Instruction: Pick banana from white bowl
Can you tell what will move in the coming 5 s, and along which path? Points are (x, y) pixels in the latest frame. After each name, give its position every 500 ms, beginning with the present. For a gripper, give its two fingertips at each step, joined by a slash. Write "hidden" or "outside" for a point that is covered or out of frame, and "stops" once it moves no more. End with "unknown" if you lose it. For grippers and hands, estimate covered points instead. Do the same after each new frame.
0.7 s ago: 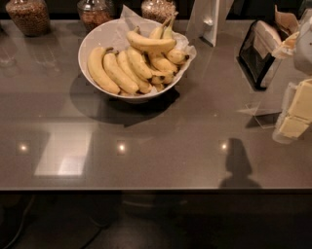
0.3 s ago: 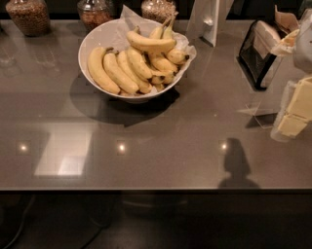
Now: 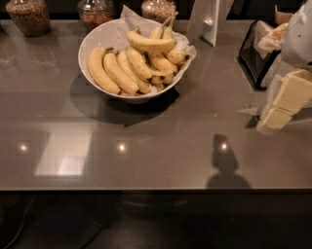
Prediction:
robot gripper: (265, 131)/(260, 45) (224, 116)/(222, 33) (197, 104)/(199, 24) (183, 96)/(187, 18) (170, 83)/(174, 7) (155, 67)/(158, 6) (149, 56)/(150, 12) (149, 52)/(149, 19) (151, 54)/(152, 23) (152, 56)/(153, 29) (152, 55)/(153, 33)

